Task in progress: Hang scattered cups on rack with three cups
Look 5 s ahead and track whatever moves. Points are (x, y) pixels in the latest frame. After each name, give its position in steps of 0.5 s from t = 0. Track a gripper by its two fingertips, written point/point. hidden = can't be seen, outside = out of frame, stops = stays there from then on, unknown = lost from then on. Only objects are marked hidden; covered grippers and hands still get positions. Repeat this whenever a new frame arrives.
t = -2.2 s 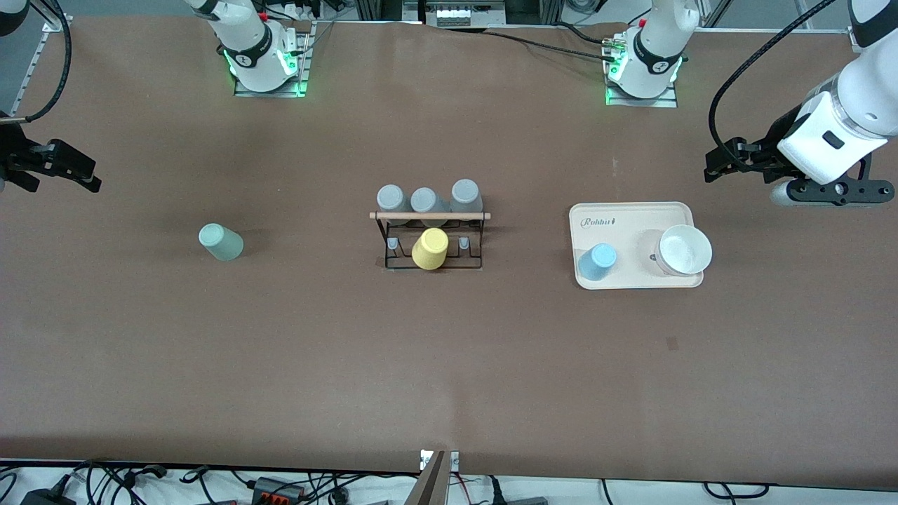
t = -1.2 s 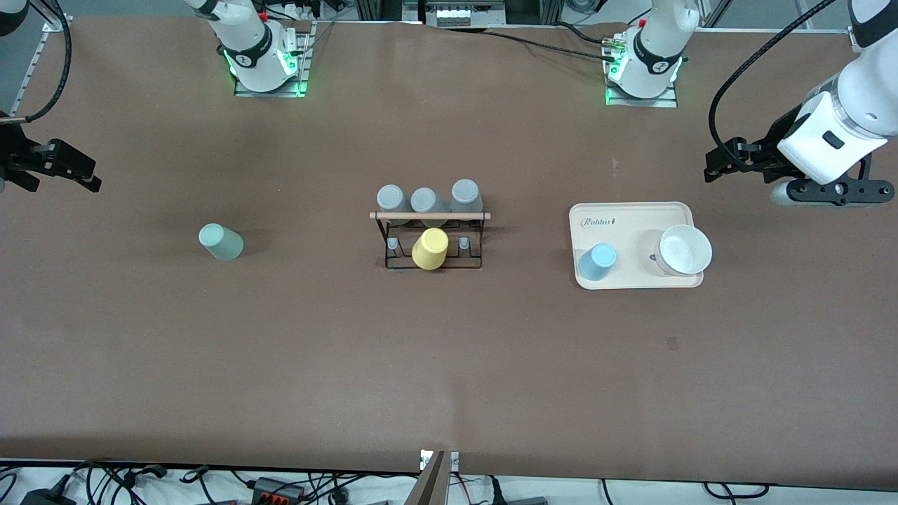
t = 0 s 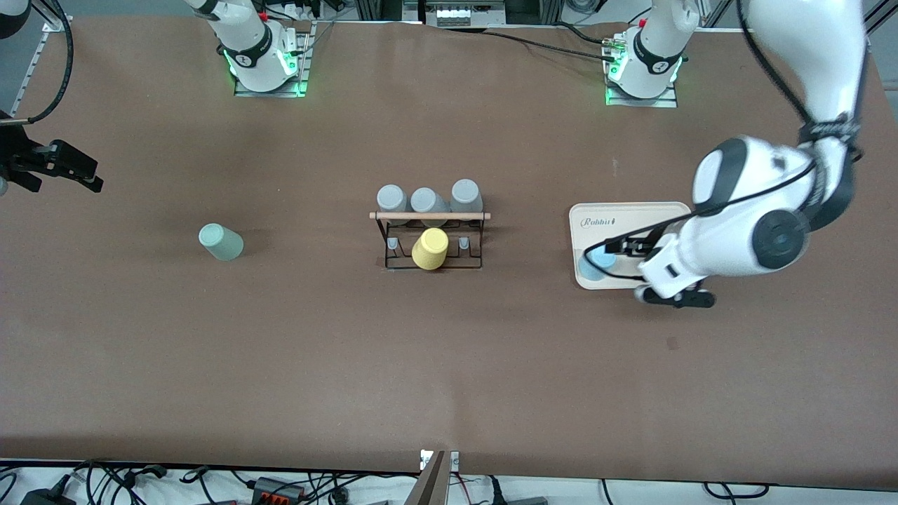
light blue cup: (598, 262) (598, 262) (598, 262) (598, 262) (597, 263) (588, 272) (534, 261) (490, 246) (472, 244) (469, 248) (467, 250)
robot's left gripper: (610, 248)/(652, 252) (587, 252)/(624, 255) (585, 252)/(622, 255) (585, 256)/(620, 259) (593, 257)/(617, 259) (586, 264)/(610, 267) (528, 255)/(554, 256) (482, 236)/(509, 234) (459, 227)/(485, 224) (462, 240)/(488, 237) (461, 246)/(493, 242)
robot's right gripper: (41, 187)/(97, 187) (41, 187)/(98, 187) (41, 187)/(98, 187) (41, 186)/(98, 187) (41, 186)/(97, 187) (41, 186)/(98, 187) (41, 186)/(98, 187) (41, 186)/(98, 187) (39, 186)/(95, 188) (42, 188)/(97, 189) (69, 203)/(120, 205)

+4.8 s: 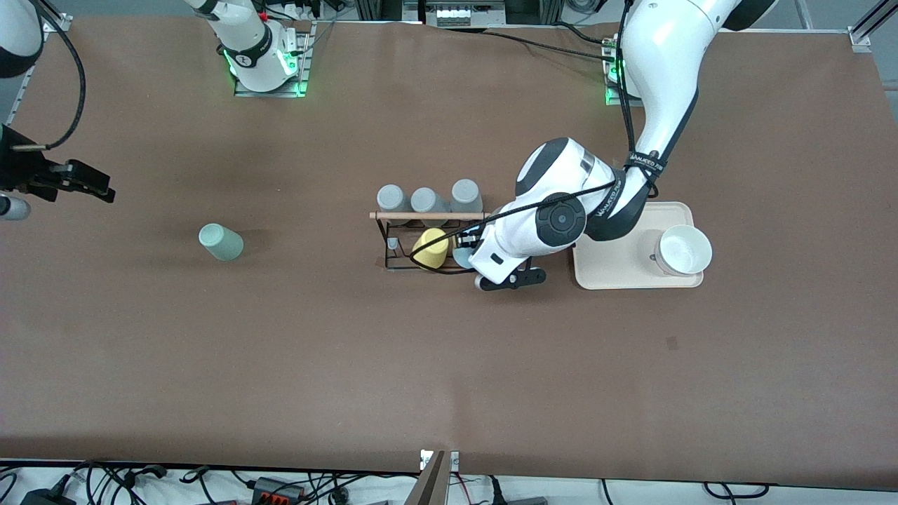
mint green cup: (220, 241) (220, 241) (220, 241) (220, 241) (220, 241) (220, 241) (220, 241) (224, 243) (233, 247) (242, 251) (288, 251)
robot's left gripper: (462, 242)/(488, 239) (482, 256)/(523, 249) (599, 232)/(642, 216) (637, 191)/(683, 174) (627, 180)/(675, 169) (633, 170)/(684, 170) (684, 185)/(736, 190) stops
robot's right gripper: (58, 197)/(111, 198) (88, 214)/(136, 215) (94, 216)/(141, 216) (122, 230)/(164, 230) (153, 238)/(192, 237) (184, 240)/(222, 240) (190, 238)/(227, 238) (198, 239)/(229, 239) (201, 240)/(226, 240) (211, 244)/(242, 243) (276, 256)/(308, 249)

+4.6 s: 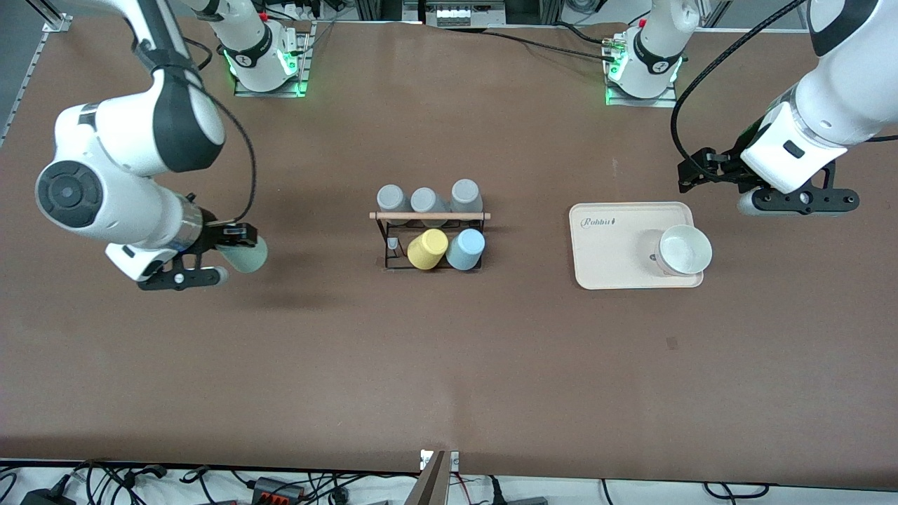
mint green cup: (243, 251) (295, 251) (347, 251) (381, 250) (388, 248) (395, 251) stops
robot's right gripper: (218, 245)/(250, 243) (285, 258)/(316, 251) (335, 251)/(366, 250) (362, 237)/(392, 237) (367, 235)/(396, 235) (375, 238)/(404, 239) (379, 245)/(407, 245) (378, 246)/(409, 247) (368, 254)/(409, 259) (293, 275)/(335, 288) (190, 274)/(236, 284)

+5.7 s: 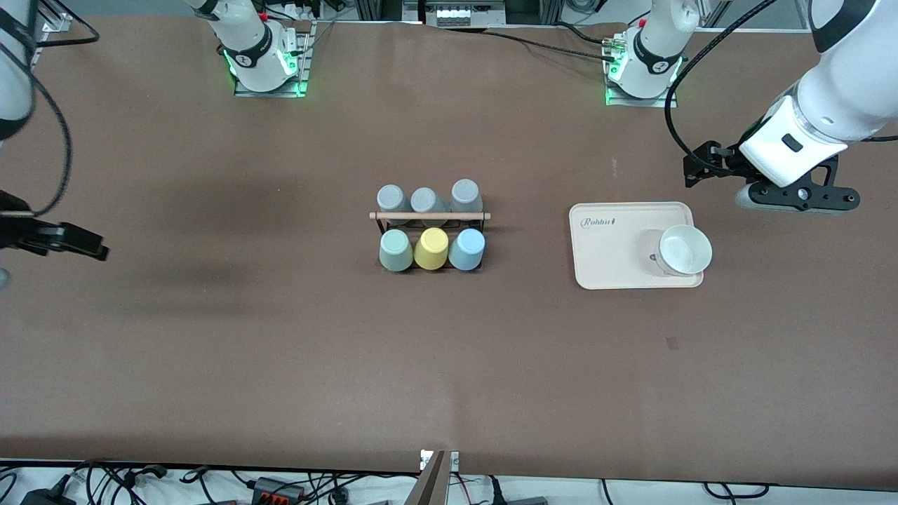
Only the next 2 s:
robot's right gripper: (52, 251)/(106, 255) (12, 238)/(71, 242) (39, 211)/(94, 212) (47, 184)/(102, 184) (45, 183)/(100, 182)

